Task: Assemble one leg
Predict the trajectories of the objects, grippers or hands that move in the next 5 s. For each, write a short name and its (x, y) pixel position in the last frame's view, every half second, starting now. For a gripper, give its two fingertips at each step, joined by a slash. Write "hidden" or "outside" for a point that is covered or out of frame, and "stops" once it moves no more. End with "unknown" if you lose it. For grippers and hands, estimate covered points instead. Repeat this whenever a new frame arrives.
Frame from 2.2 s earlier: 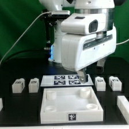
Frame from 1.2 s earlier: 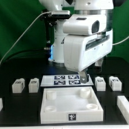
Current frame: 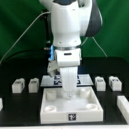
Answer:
white square tabletop: (71, 105) (70, 105) (69, 105) (71, 106) (85, 111) (94, 114) (95, 114) stops
gripper: (69, 97)/(69, 88) (69, 95)/(69, 91) (69, 93)/(69, 92) (69, 93)/(69, 92) (86, 99)/(86, 98) (92, 101)/(92, 100) (92, 101)/(91, 99) (92, 105)/(90, 96) (92, 106)/(90, 96) (96, 97)/(98, 88) (115, 82)/(127, 76)

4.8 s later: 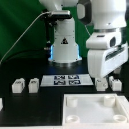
white table leg with markers: (115, 84) (115, 84) (115, 84) (115, 84) (115, 84) (115, 84) (115, 84) (118, 83) (118, 83) (119, 75) (120, 69)
gripper: (108, 86)/(117, 79) (113, 82)/outside (116, 82)/outside (112, 80)/outside (111, 80)/outside (111, 81)/outside (111, 84)/(128, 84) (116, 84)/(124, 84) (116, 84)/(124, 84) (117, 81)/(125, 81) (116, 61)/(126, 61)

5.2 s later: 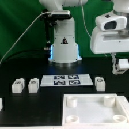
white table leg with markers: (121, 66) (122, 65) (123, 64) (124, 69) (123, 82) (122, 95) (122, 103) (122, 105) stops
gripper: (118, 64)/(127, 63) (116, 55)/(126, 54) (120, 53)/outside (113, 59)/(124, 58) (111, 71)/(123, 70) (115, 87)/(128, 86) (116, 93)/(128, 92) (115, 96)/(127, 95) (110, 99)/outside (108, 99)/outside (108, 99)/outside

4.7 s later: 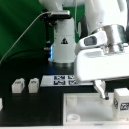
gripper: (108, 99)/outside (110, 99)/outside (110, 102)/outside (115, 102)/outside (116, 101)/(128, 100) (115, 98)/(126, 101) (117, 99)/(124, 104) (120, 99)/(125, 104) (114, 97)/outside (108, 103)/outside (116, 102)/outside

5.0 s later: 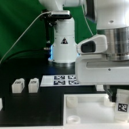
gripper: (116, 102)/outside (113, 100)/(122, 104) (113, 100)/(119, 104) (110, 99)/outside (106, 100)/outside (114, 99)/(128, 99) (116, 97)/(127, 101) (119, 97)/(122, 103) (116, 97)/outside (110, 99)/outside (108, 102)/outside

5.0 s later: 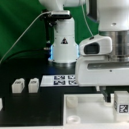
white square tabletop: (96, 114) (96, 114) (96, 114) (96, 114) (96, 114) (96, 114) (96, 114) (95, 113) (95, 113) (94, 113) (92, 114)
white table leg with markers: (122, 107) (121, 107) (121, 108) (122, 108) (122, 108) (122, 108) (122, 108) (121, 108) (121, 108) (120, 108) (118, 108)
gripper: (108, 102)/outside (115, 101)/(128, 103) (117, 100)/(123, 105) (117, 99)/(123, 106) (109, 100)/outside (111, 103)/outside (117, 103)/outside (118, 102)/outside (120, 102)/(125, 108) (123, 102)/(123, 109) (123, 99)/(121, 111)

